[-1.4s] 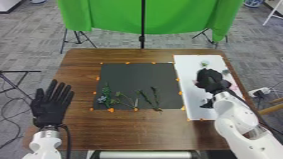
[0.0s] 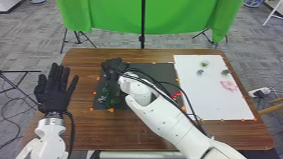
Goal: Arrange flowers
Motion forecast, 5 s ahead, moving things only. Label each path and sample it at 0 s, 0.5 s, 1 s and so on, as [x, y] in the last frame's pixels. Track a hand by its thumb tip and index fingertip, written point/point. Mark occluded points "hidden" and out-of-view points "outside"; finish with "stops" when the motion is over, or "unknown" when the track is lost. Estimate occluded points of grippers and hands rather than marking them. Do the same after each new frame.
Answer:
large pink star-shaped flower: [229, 85] [229, 85] [229, 85] [229, 85] [229, 85] [229, 85] hidden hidden [197, 79] [138, 81] [114, 90]
left hand: [42, 76]/[55, 64] [44, 75]/[57, 65] [45, 75]/[59, 65] [43, 77]/[59, 67] [40, 82]/[57, 72] [36, 86]/[53, 76] [35, 87]/[53, 77] [37, 87]/[53, 77] [37, 88]/[53, 78] [41, 86]/[56, 77] [45, 84]/[59, 75]
right hand: [107, 79]/[104, 73] [108, 81]/[104, 74] [109, 82]/[104, 76] [108, 83]/[102, 74] [131, 72]/[125, 67] [194, 72]/[187, 69] [224, 86]/[219, 83] [218, 88]/[213, 84] [195, 80]/[191, 76] [137, 82]/[131, 75] [111, 94]/[103, 86]

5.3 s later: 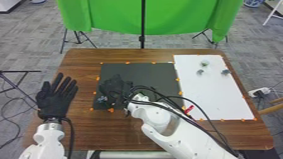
small blue-gray flower: [200, 72] [200, 72] [200, 72] [200, 72] [200, 72] [200, 72] hidden hidden hidden [131, 91] [134, 95]
left hand: [46, 83]/[61, 74] [46, 83]/[61, 74] [45, 83]/[60, 75] [44, 85]/[58, 76] [42, 86]/[57, 77] [42, 87]/[56, 78] [44, 86]/[58, 77] [45, 86]/[59, 77] [46, 85]/[60, 76] [48, 83]/[62, 75] [50, 82]/[64, 74]
right hand: [111, 99]/[101, 91] [114, 102]/[107, 93] [127, 100]/[122, 91] [158, 90]/[152, 84] [188, 81]/[182, 76] [205, 76]/[200, 73] [202, 78]/[198, 75] [182, 82]/[179, 79] [151, 87]/[148, 83] [134, 92]/[130, 86] [136, 96]/[132, 89]

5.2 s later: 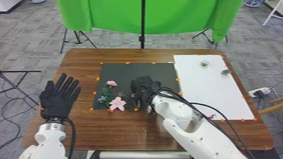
dark teal flower: [226, 72] [226, 72] hidden hidden hidden hidden [165, 77] [158, 84] [151, 91] [151, 93] [151, 94]
right hand: [137, 97]/[132, 90] [141, 95]/[135, 86] [201, 74]/[195, 70] [216, 75]/[211, 72] [221, 81]/[217, 78] [201, 80]/[198, 76] [167, 80]/[163, 74] [159, 86]/[155, 81] [151, 93]/[147, 87] [155, 91]/[148, 82] [176, 82]/[170, 74]

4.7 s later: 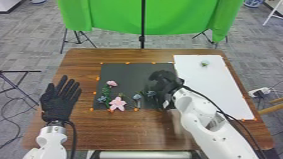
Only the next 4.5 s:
pale mint-white flower: [205, 64] [205, 64] [205, 64] hidden hidden [169, 81] [162, 91] stops
left hand: [51, 85]/[65, 76] [49, 85]/[64, 77] [49, 87]/[64, 78] [49, 86]/[63, 78] [46, 84]/[61, 76] [42, 84]/[57, 76] [38, 83]/[54, 74] [34, 80]/[49, 71] [30, 77]/[45, 68] [27, 76]/[43, 66]
right hand: [157, 90]/[149, 79] [189, 77]/[183, 71] [206, 70]/[201, 67] [202, 70]/[198, 66] [191, 72]/[187, 68] [170, 84]/[166, 77] [169, 89]/[166, 81] [185, 79]/[186, 67] [201, 69]/[205, 52] [211, 63]/[216, 44]

